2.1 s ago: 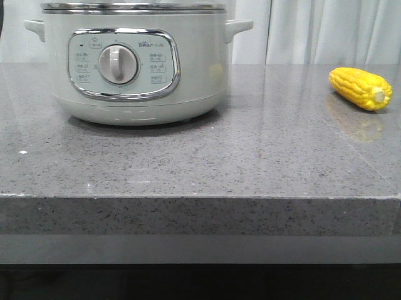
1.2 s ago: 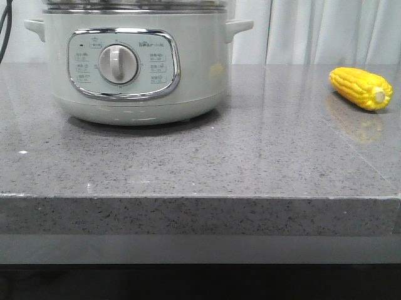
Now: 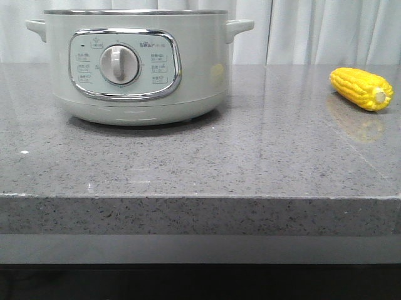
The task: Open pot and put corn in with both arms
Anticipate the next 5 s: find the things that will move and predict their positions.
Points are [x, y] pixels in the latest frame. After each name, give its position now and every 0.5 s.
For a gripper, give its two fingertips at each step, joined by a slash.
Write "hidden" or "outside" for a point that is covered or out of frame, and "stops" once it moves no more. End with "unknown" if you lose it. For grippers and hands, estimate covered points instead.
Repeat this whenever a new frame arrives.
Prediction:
yellow corn cob: [361, 89] [361, 89] [361, 89] [358, 89] hidden hidden hidden hidden [152, 4] [142, 9] [142, 10]
robot's right gripper: outside [393, 14]/outside [352, 61]/[392, 59] [350, 85]/[380, 83] [354, 53]/[382, 52] outside outside outside outside [150, 10]/[175, 12] [150, 12]/[178, 14]

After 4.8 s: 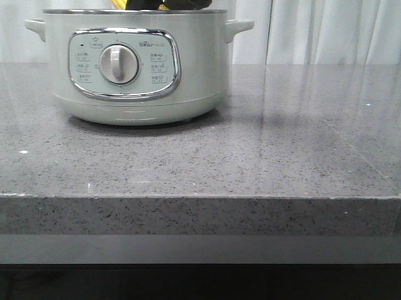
robot's right gripper: [151, 12]/[177, 14] [150, 8]/[178, 11] outside outside outside stops

